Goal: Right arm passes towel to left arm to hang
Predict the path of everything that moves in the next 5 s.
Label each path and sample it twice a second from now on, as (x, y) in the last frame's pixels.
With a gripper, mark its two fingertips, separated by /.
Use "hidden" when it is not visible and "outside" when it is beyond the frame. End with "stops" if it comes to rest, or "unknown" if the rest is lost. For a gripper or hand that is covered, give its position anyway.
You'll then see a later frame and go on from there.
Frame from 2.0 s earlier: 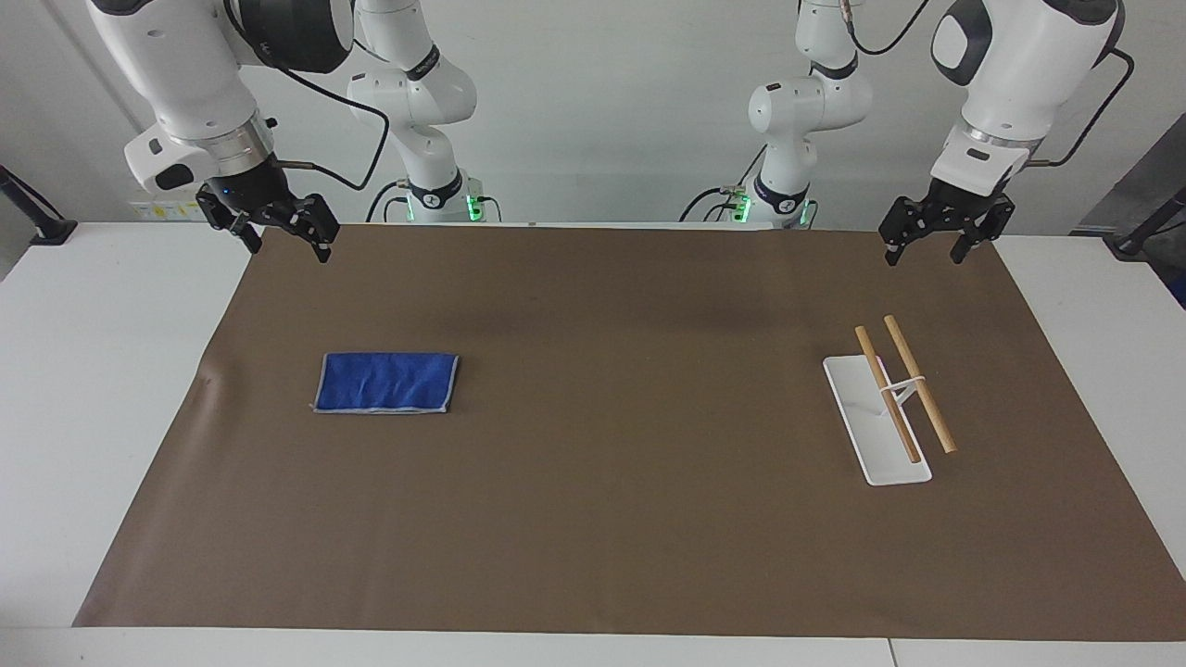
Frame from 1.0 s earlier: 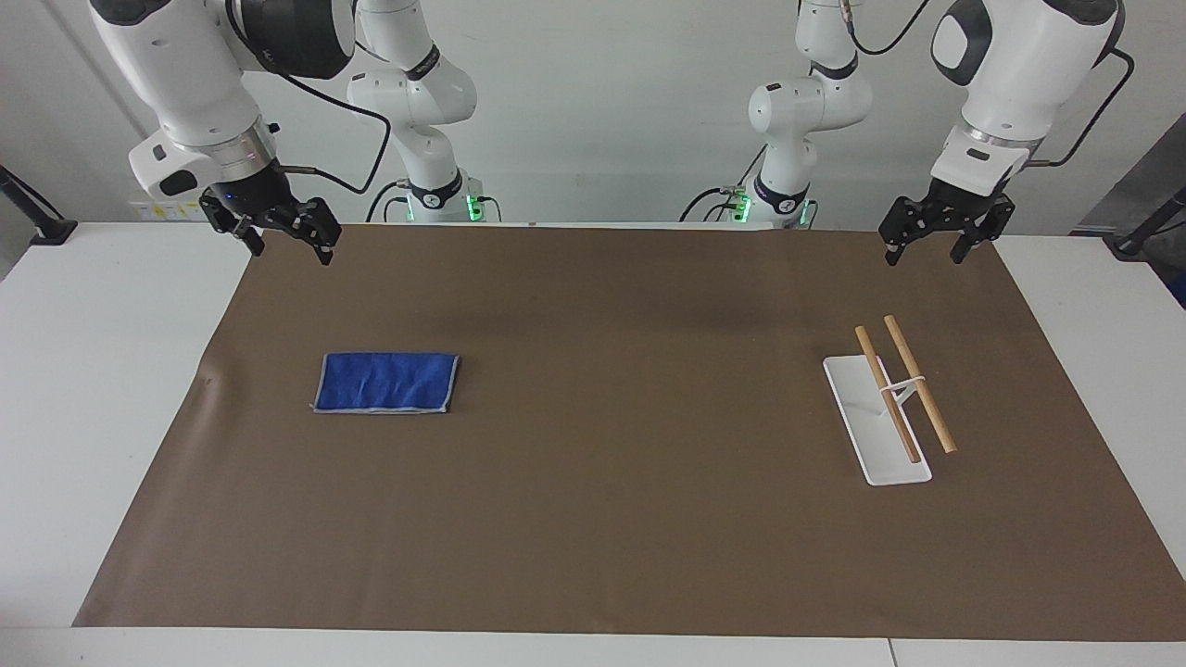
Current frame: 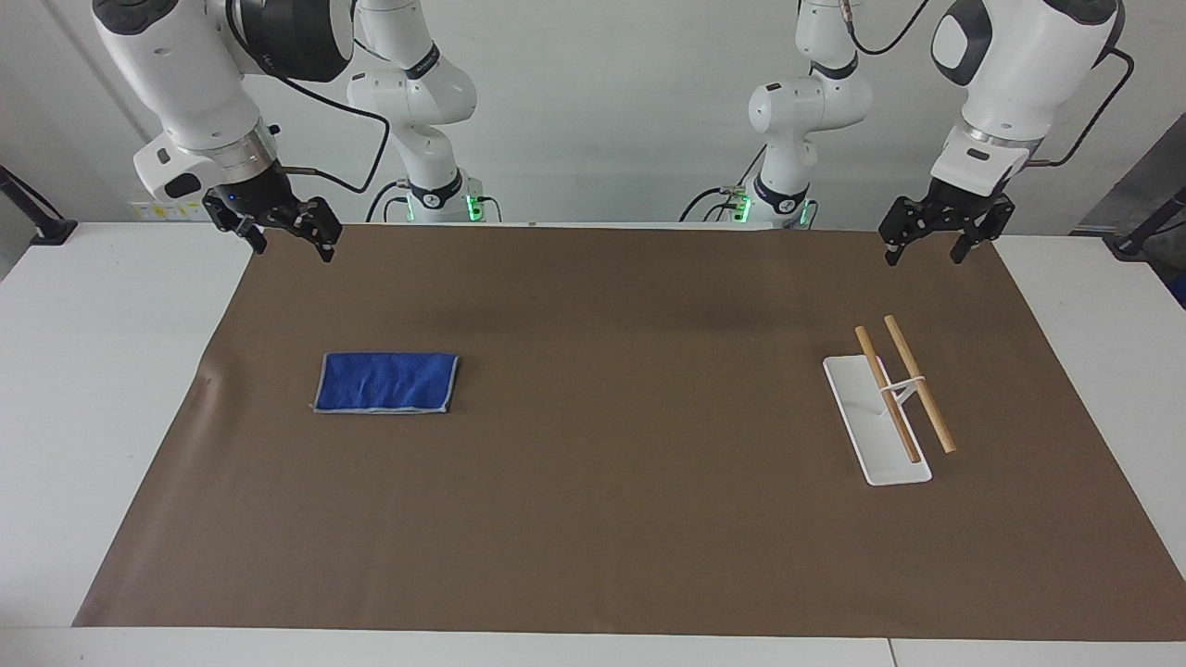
blue towel: (385, 384) (385, 384) (385, 384) (385, 384) (385, 384) (388, 384) (391, 385) (401, 390) (444, 389) (514, 381) (590, 372)
robot's left gripper: (893, 262)/(954, 259) (893, 262)/(954, 259) (893, 262)/(954, 259) (893, 262)/(954, 259) (893, 262)/(954, 259) (893, 262)/(954, 259) (892, 262)/(952, 259) (901, 261)/(962, 258) (903, 277)/(955, 274) (860, 315)/(873, 299) (748, 329)/(741, 308)
robot's right gripper: (262, 246)/(325, 254) (266, 273)/(327, 277) (287, 333)/(344, 330) (321, 372)/(372, 369) (336, 378)/(385, 375) (341, 383)/(387, 380) (362, 383)/(371, 383) (367, 381)/(369, 381) (422, 376)/(423, 376) (499, 371)/(500, 371) (570, 364)/(570, 365)

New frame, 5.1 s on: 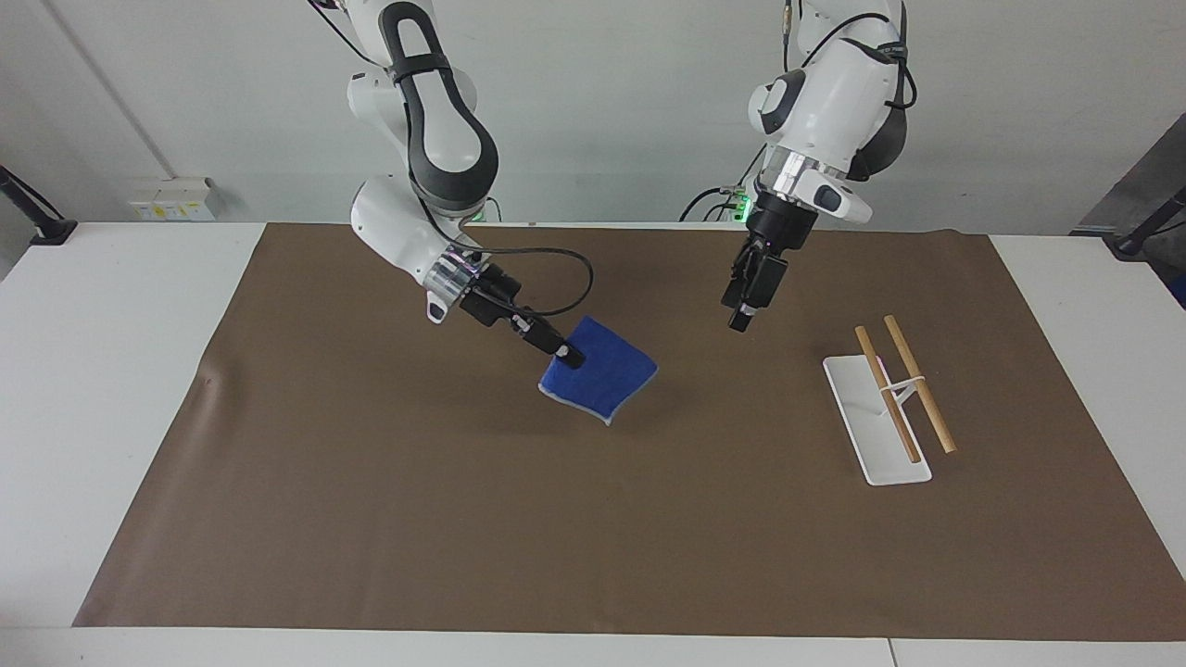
blue towel: (599, 371) (641, 351) (647, 349) (647, 351) (649, 355) (650, 357) (805, 415) (870, 431) (906, 432) (928, 426) (912, 413)
robot's left gripper: (738, 328)/(730, 307) (667, 333)/(667, 309) (680, 350)/(675, 329) (692, 363)/(689, 347) (688, 364)/(688, 363) (717, 376)/(717, 376) (842, 412)/(842, 412) (923, 422)/(922, 421) (981, 418)/(980, 418) (980, 410)/(980, 410) (961, 384)/(960, 383)
robot's right gripper: (578, 362)/(578, 362) (626, 342)/(626, 343) (628, 343)/(628, 344) (627, 344)/(627, 345) (627, 344)/(627, 345) (615, 351)/(616, 354) (560, 375)/(586, 371) (463, 406)/(509, 398) (415, 406)/(468, 398) (368, 361)/(429, 364) (331, 287)/(393, 298)

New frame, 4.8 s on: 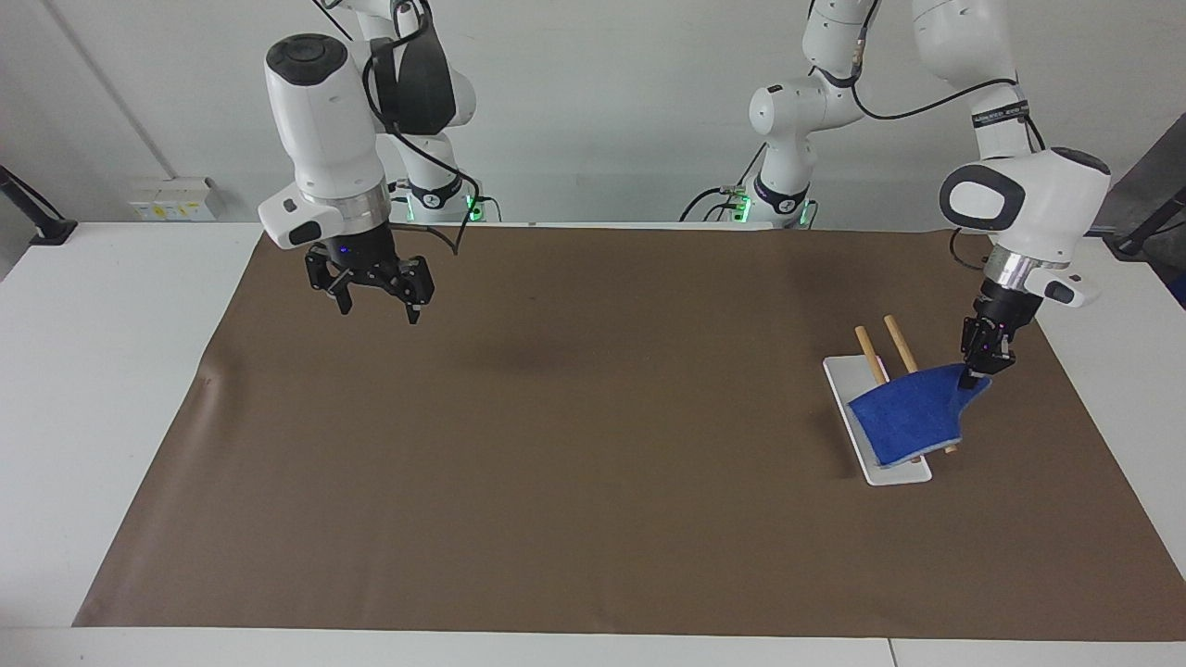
robot's left gripper: (968, 388)/(968, 388) (938, 381)/(938, 380) (934, 383)/(928, 371) (965, 388)/(949, 360) (969, 383)/(978, 352) (948, 342)/(984, 320) (937, 279)/(992, 262) (932, 267)/(998, 260) (937, 273)/(1005, 267) (921, 274)/(983, 269) (912, 265)/(973, 260)
robot's right gripper: (349, 311)/(411, 320) (276, 254)/(332, 269) (267, 253)/(326, 262) (300, 255)/(361, 260) (284, 264)/(347, 272) stops

